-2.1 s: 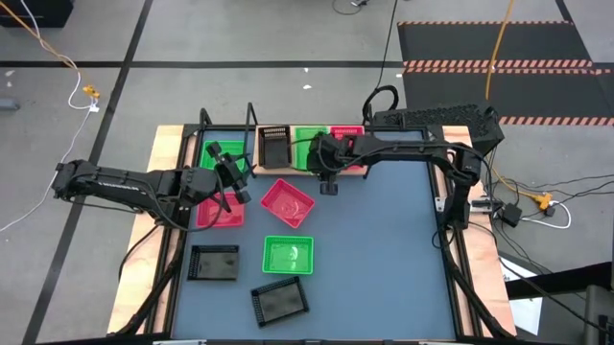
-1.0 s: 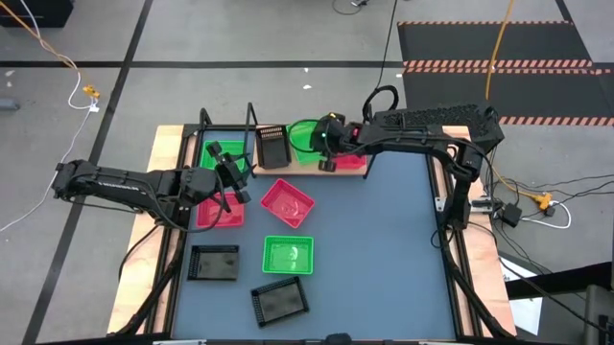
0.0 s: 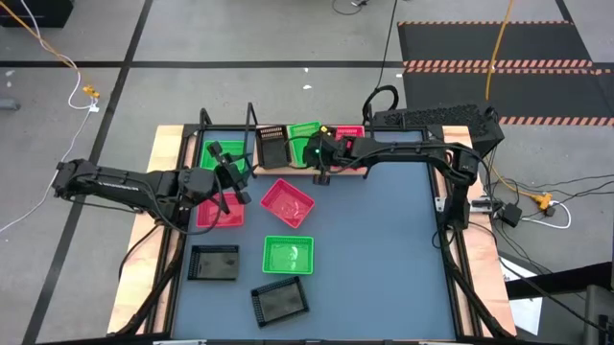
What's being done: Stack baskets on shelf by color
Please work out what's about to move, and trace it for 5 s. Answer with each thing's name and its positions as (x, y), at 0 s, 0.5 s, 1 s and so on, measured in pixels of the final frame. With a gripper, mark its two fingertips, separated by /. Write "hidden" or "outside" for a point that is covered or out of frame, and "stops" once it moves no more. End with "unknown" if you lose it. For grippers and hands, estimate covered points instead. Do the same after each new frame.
pink plastic basket: (287, 203) (287, 203) (287, 203) (287, 203) (287, 203) (288, 203) (296, 191) (318, 146) (347, 129) (345, 142) (345, 147)
robot's right gripper: (310, 157)/(311, 151) (312, 153)/(313, 147) (307, 163)/(308, 156) (299, 184)/(299, 177) (303, 218)/(299, 208) (305, 217)/(301, 210) (305, 218)/(304, 218) (335, 161)/(335, 161) (350, 149)/(350, 149) (348, 160)/(348, 160) (347, 162)/(346, 156)

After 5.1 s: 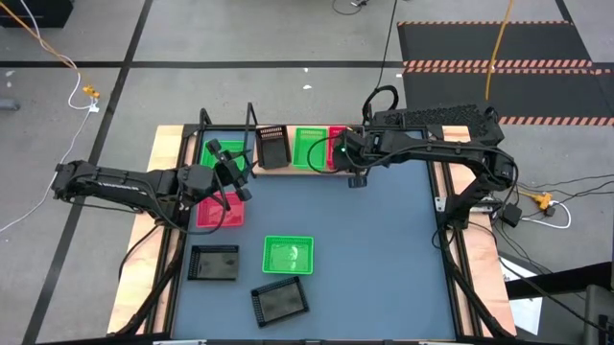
robot's left gripper: (251, 151)/(257, 161) (252, 151)/(257, 161) (251, 152)/(257, 162) (251, 152)/(257, 162) (251, 152)/(257, 162) (250, 155)/(255, 165) (251, 159)/(257, 169) (259, 189)/(263, 199) (263, 208)/(267, 216) (270, 228)/(271, 239) (272, 217)/(274, 228)
robot's right gripper: (344, 161)/(343, 154) (308, 164)/(308, 157) (324, 174)/(324, 168) (325, 172)/(325, 166) (314, 182)/(315, 176) (310, 178)/(311, 171) (299, 235)/(297, 229) (314, 262)/(310, 256) (317, 253)/(313, 250) (320, 247)/(315, 243) (313, 255)/(307, 253)

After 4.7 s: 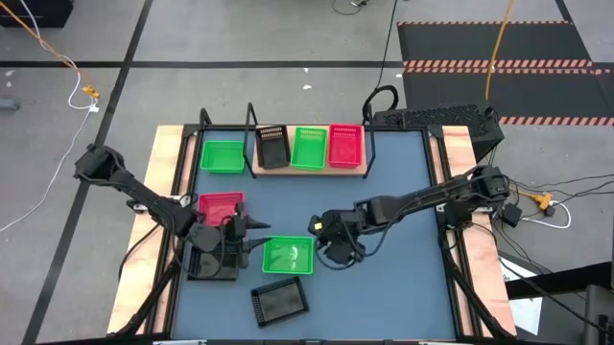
green plastic basket: (288, 255) (288, 255) (294, 254) (293, 255) (285, 257) (283, 258) (283, 258) (283, 258) (287, 224) (302, 153) (308, 133)
robot's left gripper: (270, 227)/(271, 238) (273, 218)/(275, 229) (274, 220)/(276, 231) (276, 213)/(280, 223) (278, 211)/(281, 221) (276, 200)/(280, 209) (276, 195)/(281, 204) (277, 197)/(281, 205) (276, 192)/(281, 201) (248, 159)/(256, 167) (245, 168)/(252, 176)
robot's right gripper: (322, 253)/(316, 249) (314, 260)/(308, 256) (308, 256)/(303, 252) (311, 248)/(305, 245) (312, 248)/(307, 247) (309, 245)/(309, 245) (309, 238)/(302, 232) (308, 259)/(299, 253) (307, 250)/(306, 250) (313, 164)/(313, 164) (309, 150)/(309, 150)

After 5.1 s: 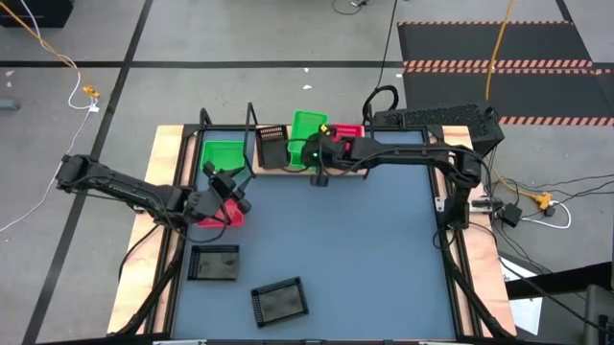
black plastic basket: (279, 302) (279, 302) (279, 302) (279, 302) (279, 302) (279, 302) (279, 302) (279, 302) (281, 302) (280, 294) (284, 254)
robot's left gripper: (244, 168)/(252, 176) (243, 169)/(251, 177) (245, 171)/(252, 179) (252, 182)/(258, 191) (259, 218)/(259, 230) (256, 239)/(254, 252) (271, 229)/(271, 241) (273, 224)/(273, 235) (273, 224)/(273, 235) (272, 224)/(273, 236) (267, 233)/(268, 245)
robot's right gripper: (310, 152)/(310, 152) (313, 159)/(313, 159) (313, 160)/(313, 154) (301, 201)/(299, 192) (303, 257)/(298, 247) (303, 268)/(298, 259) (315, 285)/(309, 278) (305, 283)/(299, 280) (304, 290)/(299, 290) (303, 290)/(302, 289) (303, 276)/(303, 276)

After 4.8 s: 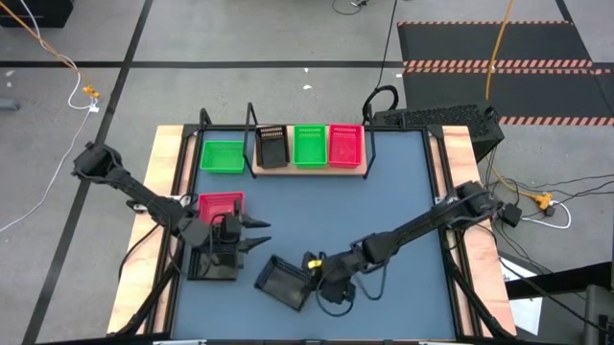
black plastic basket: (285, 283) (282, 210) (268, 148) (276, 129) (276, 136) (274, 143) stops
robot's left gripper: (270, 227)/(271, 238) (258, 222)/(261, 234) (251, 205)/(257, 215) (246, 165)/(255, 171) (254, 143)/(262, 150) (258, 145)/(267, 152) (260, 163)/(268, 172) (236, 168)/(242, 177) (232, 172)/(238, 181) (218, 142)/(226, 151) (218, 143)/(226, 152)
robot's right gripper: (309, 290)/(308, 290) (296, 228)/(296, 228) (275, 169)/(275, 168) (280, 152)/(280, 151) (280, 157)/(280, 156) (279, 159)/(280, 154) (282, 178)/(284, 169) (263, 222)/(264, 212) (242, 218)/(242, 209) (249, 201)/(246, 194) (241, 210)/(237, 204)

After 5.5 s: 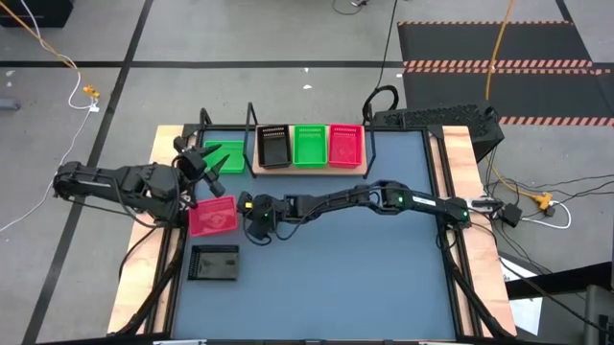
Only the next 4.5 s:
pink plastic basket: (213, 216) (213, 216) (213, 216) (213, 216) (221, 212) (227, 209) stops
robot's left gripper: (222, 145)/(230, 155) (224, 147)/(232, 156) (222, 148)/(230, 157) (222, 147)/(230, 156) (223, 145)/(231, 154) (223, 145)/(231, 154) (223, 146)/(230, 156) (222, 146)/(230, 155) (222, 155)/(228, 165) (208, 190)/(209, 192)
robot's right gripper: (242, 216)/(237, 212) (238, 216)/(238, 216) (240, 214)/(240, 214) (239, 212)/(234, 208) (240, 218)/(233, 214) (238, 223)/(231, 216) (239, 185)/(243, 174) (230, 193)/(234, 187) (225, 207)/(229, 200) (226, 201)/(231, 195)

